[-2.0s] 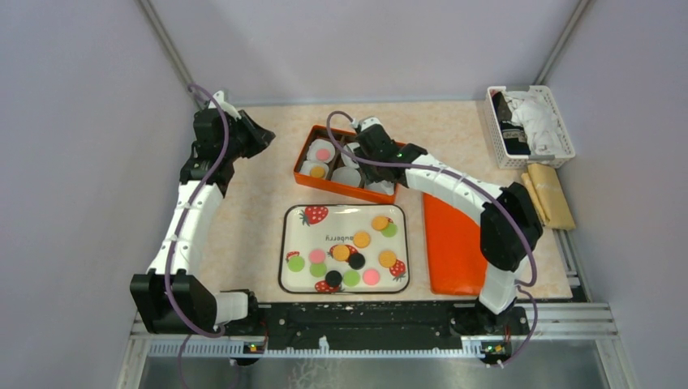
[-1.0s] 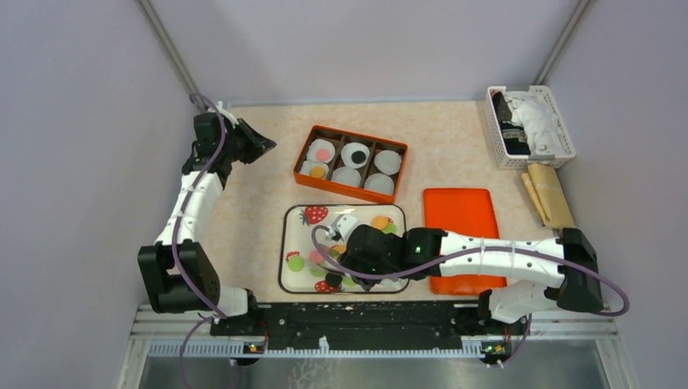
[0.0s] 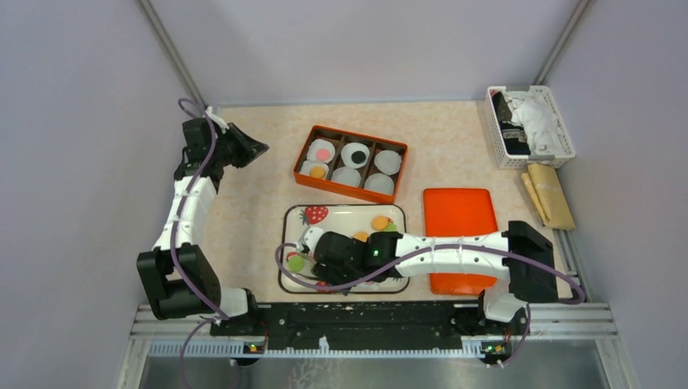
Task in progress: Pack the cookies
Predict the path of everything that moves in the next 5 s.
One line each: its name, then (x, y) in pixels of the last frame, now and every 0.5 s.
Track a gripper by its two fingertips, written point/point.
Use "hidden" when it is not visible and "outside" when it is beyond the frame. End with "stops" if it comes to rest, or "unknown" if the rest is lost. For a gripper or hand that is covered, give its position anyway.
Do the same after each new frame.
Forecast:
metal tongs: (333, 278) (331, 263) (363, 195) (365, 196) (366, 195) (368, 200) (371, 265) (378, 271) (374, 261) (391, 203) hidden
green cookie: (296, 263) (298, 249) hidden hidden hidden (346, 176) stops
orange cookie: hidden hidden (341, 253) (341, 253) (341, 253) (341, 253) (341, 253) (341, 253) (345, 236) (370, 177) hidden
robot's right gripper: (335, 283)/(343, 269) (332, 265)/(338, 256) (361, 204)/(370, 197) (365, 193)/(373, 188) (362, 197)/(373, 190) (359, 197)/(370, 190) (358, 262)/(367, 251) (370, 272)/(379, 262) (373, 264)/(382, 255) (380, 210)/(391, 203) (394, 181)/(405, 177)

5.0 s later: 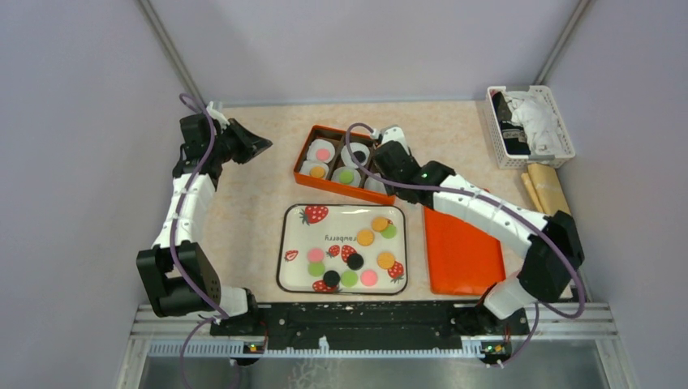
metal tongs: hidden hidden hidden hidden (398, 264) (399, 268) (386, 264) (376, 221) (389, 193) (392, 203) (396, 205)
orange cookie: (364, 237) (364, 237) (364, 237) (364, 237) (364, 237) (364, 237) (358, 233) (353, 197) (374, 166) (370, 176) hidden
robot's right gripper: (395, 181)/(406, 177) (395, 180)/(406, 176) (392, 180)/(404, 175) (366, 226)/(377, 216) (394, 263)/(405, 254) (391, 270)/(403, 261) (383, 264)/(394, 256) (372, 226)/(384, 220) (387, 195)/(398, 191) (387, 209)/(398, 204) (387, 208)/(399, 203)

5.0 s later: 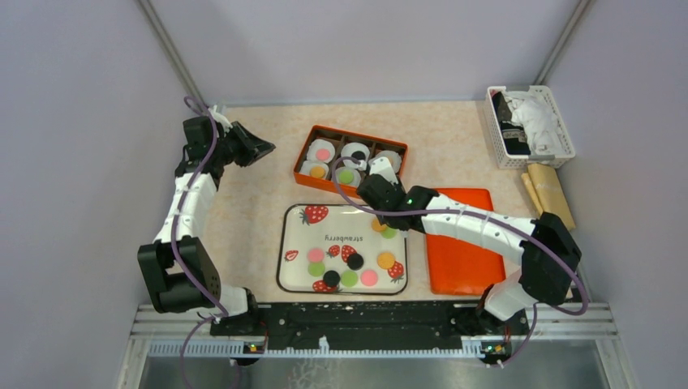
orange lid: (463, 241) (463, 241) (463, 241) (463, 241) (463, 241) (463, 241) (463, 241) (463, 241) (463, 241) (463, 240) (457, 223)
metal tongs: (396, 205) (395, 203) (404, 182) (439, 145) (444, 146) (448, 139) stops
robot's left gripper: (271, 148)/(273, 145) (271, 148)/(273, 145) (272, 147)/(273, 145) (282, 149)/(282, 149) (290, 154)/(290, 154) (297, 157)/(297, 157) (310, 157)/(310, 157) (310, 177)/(310, 177) (309, 180)/(309, 180) (313, 152)/(314, 151) (335, 151)/(338, 150)
robot's right gripper: (387, 208)/(398, 203) (386, 207)/(399, 201) (402, 179)/(413, 176) (431, 150)/(441, 150) (439, 153)/(449, 154) (438, 146)/(461, 147) (438, 137)/(459, 139) (414, 189)/(436, 189) (423, 209)/(435, 209) (425, 213)/(426, 213) (422, 197)/(422, 197)

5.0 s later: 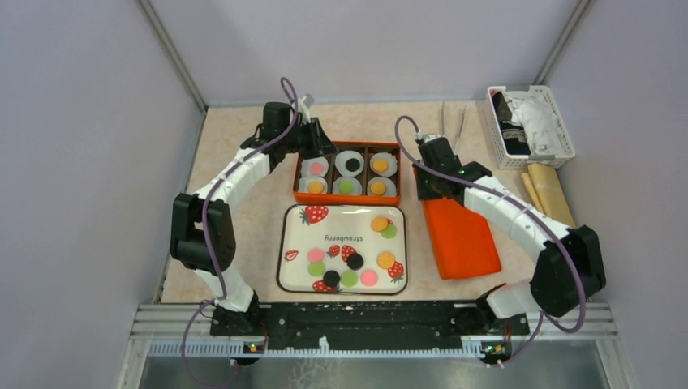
orange lid: (457, 221) (440, 210) (432, 207) (425, 205) (421, 206) (415, 206) (412, 202) (399, 156) (379, 131) (365, 129) (363, 147)
robot's left gripper: (335, 151)/(339, 150) (354, 156)/(360, 155) (376, 172)/(383, 171) (379, 173)/(385, 172) (381, 172)/(387, 171) (382, 174)/(384, 174) (377, 175)/(380, 174) (367, 132)/(370, 131) (343, 111)/(345, 109) (324, 106)/(325, 103) (322, 126)/(323, 123)
robot's right gripper: (421, 193)/(421, 193) (403, 183)/(404, 182) (394, 181)/(394, 181) (387, 181)/(388, 181) (381, 184)/(382, 184) (374, 184)/(374, 184) (370, 179)/(379, 175) (389, 183)/(405, 174) (379, 196)/(395, 183) (371, 202)/(383, 189) (363, 189)/(369, 183)

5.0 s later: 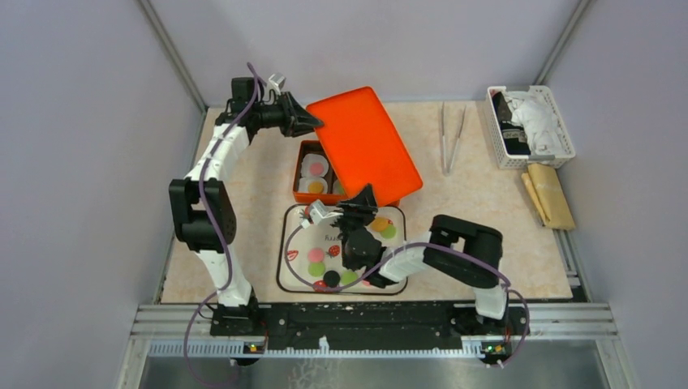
orange lid: (363, 147) (359, 147) (362, 107) (360, 140) (346, 129) (341, 134) (344, 150) (346, 152) (347, 152) (342, 145) (340, 144)
robot's left gripper: (322, 126)/(323, 123) (318, 125)/(319, 122) (299, 75)/(299, 71) (278, 60)/(278, 60) (276, 97)/(276, 97) (280, 104)/(280, 104) (291, 118)/(296, 115) (281, 119)/(290, 115) (277, 127)/(289, 122) (297, 136)/(300, 133) (298, 133)/(299, 132)
robot's right gripper: (363, 189)/(368, 183) (366, 182)/(368, 180) (375, 145)/(378, 143) (377, 151)/(380, 150) (379, 130)/(380, 130) (383, 129)/(382, 131) (384, 142)/(384, 143) (386, 143)/(386, 144) (388, 142)/(387, 144) (381, 137)/(380, 138) (381, 130)/(377, 138)

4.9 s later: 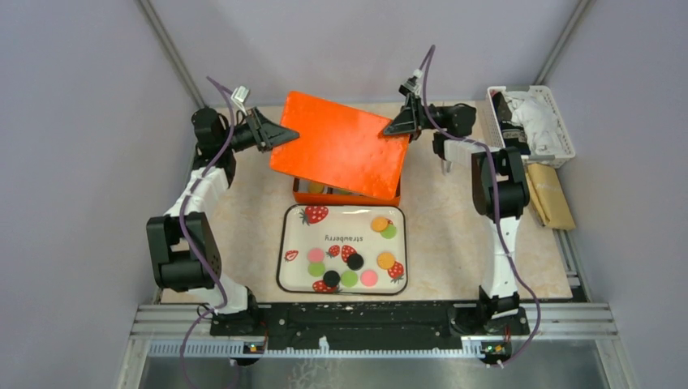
orange lid: (341, 145) (339, 140) (340, 122) (339, 119) (340, 124) (347, 132) (336, 145) (335, 156) (342, 161) (346, 162) (351, 163)
robot's left gripper: (299, 135)/(299, 133) (301, 121)/(301, 119) (299, 105)/(298, 103) (298, 108)/(298, 106) (278, 115)/(287, 107) (266, 122)/(266, 122) (267, 125)/(267, 125) (269, 129)/(269, 129) (273, 133)/(273, 133) (280, 135)/(280, 135) (324, 164)/(324, 164)
robot's right gripper: (381, 133)/(378, 139) (379, 141)/(374, 154) (379, 150)/(376, 160) (378, 144)/(377, 147) (381, 137)/(380, 139) (387, 140)/(386, 142) (359, 152)/(360, 154) (366, 160)/(367, 162) (373, 169)/(374, 171) (379, 169)/(380, 171) (385, 170)/(386, 172)

